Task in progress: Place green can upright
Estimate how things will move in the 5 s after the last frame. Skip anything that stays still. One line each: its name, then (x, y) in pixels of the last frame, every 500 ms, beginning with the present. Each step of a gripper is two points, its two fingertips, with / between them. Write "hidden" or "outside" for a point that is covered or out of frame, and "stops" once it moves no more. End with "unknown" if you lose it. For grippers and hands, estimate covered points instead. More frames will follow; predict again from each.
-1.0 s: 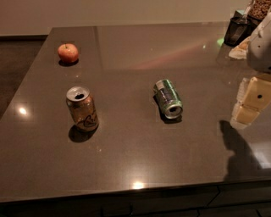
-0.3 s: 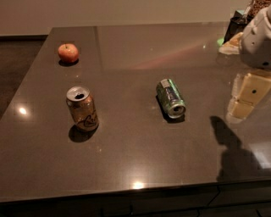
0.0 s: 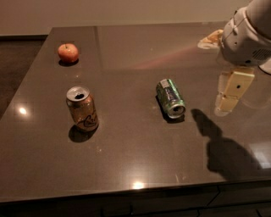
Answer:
green soda can: (171, 98) (169, 99) (170, 98) (170, 98) (171, 98) (171, 98) (170, 99) (168, 96) (166, 88) (164, 81) (155, 78)
robot gripper: (198, 46)/(219, 113) (173, 47)/(211, 108) (152, 55)/(206, 106) (146, 68)/(204, 104) (140, 81)/(202, 103) (137, 93)/(201, 103) (144, 100)/(192, 108) (151, 102)/(181, 108) (150, 91)/(175, 103) (147, 77)/(169, 97) (139, 69)/(156, 93)

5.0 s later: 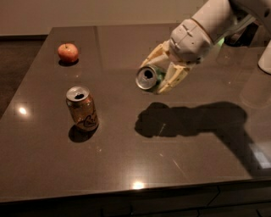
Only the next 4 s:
green soda can: (155, 78) (146, 78) (142, 77) (139, 78) (140, 77) (141, 74) (141, 74) (139, 74) (137, 74)
robot gripper: (139, 69)/(156, 93) (135, 66)/(142, 89) (133, 66)/(133, 84) (131, 68)/(128, 83) (132, 67)/(129, 79) (133, 65)/(131, 75) (134, 65)/(132, 74) (133, 65)/(130, 73) (132, 64)/(129, 73)

